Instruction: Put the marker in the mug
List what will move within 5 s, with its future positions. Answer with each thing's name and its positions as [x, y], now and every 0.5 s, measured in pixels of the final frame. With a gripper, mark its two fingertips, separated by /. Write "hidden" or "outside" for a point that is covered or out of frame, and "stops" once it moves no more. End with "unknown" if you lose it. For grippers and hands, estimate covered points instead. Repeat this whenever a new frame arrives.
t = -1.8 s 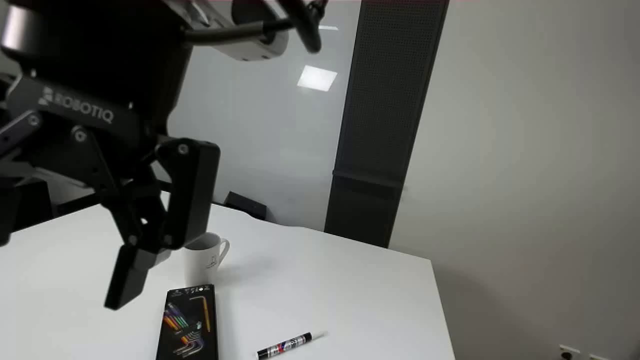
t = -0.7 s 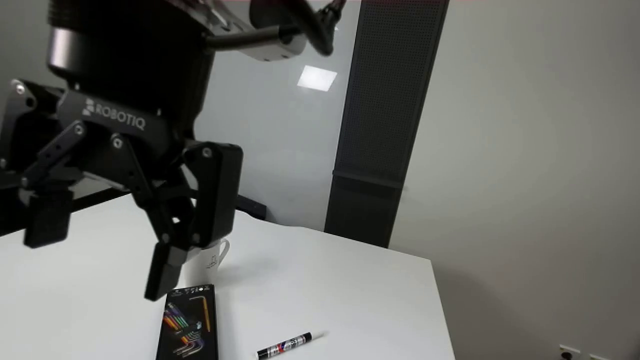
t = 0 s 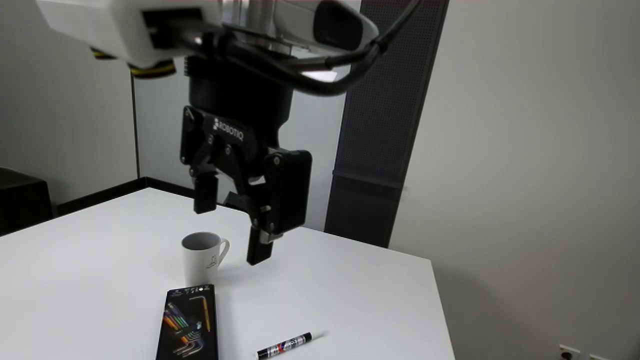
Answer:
gripper: [260, 256]/[210, 212] [330, 222]/[291, 190] [358, 222]/[325, 198] [334, 248]/[309, 225] [308, 275]/[291, 247] [286, 309]/[272, 276] [284, 323]/[268, 288] [284, 341]/[268, 304] [288, 359]/[272, 321] outside/[272, 326] outside/[267, 329]

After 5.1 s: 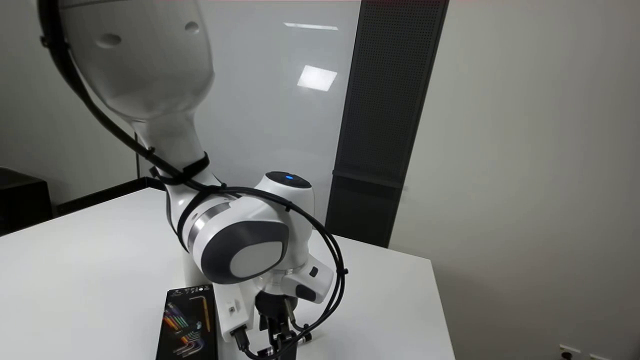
black and white marker: [290, 345] [290, 345] [290, 345] [299, 343] [306, 316] [303, 257] [293, 217] [275, 212] [249, 199] [232, 190] [226, 188]
gripper: outside/[266, 330] outside/[263, 336] outside/[268, 347] outside/[280, 358] [290, 330]/[287, 319] [286, 261]/[285, 253] [275, 209]/[276, 202] [260, 205]/[263, 200] [237, 189]/[241, 185] [221, 178]/[226, 174] [215, 177]/[219, 172]

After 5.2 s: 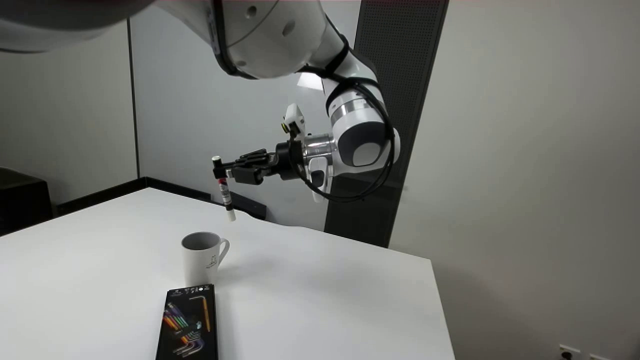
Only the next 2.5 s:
black and white marker: [224, 188] [219, 199] [196, 215] [187, 222] [197, 239] [198, 259]
gripper: [215, 177]/[218, 172] [217, 185]/[220, 179] [177, 211]/[180, 205] [172, 215]/[176, 208] [185, 218]/[191, 201] [222, 224]/[217, 201]

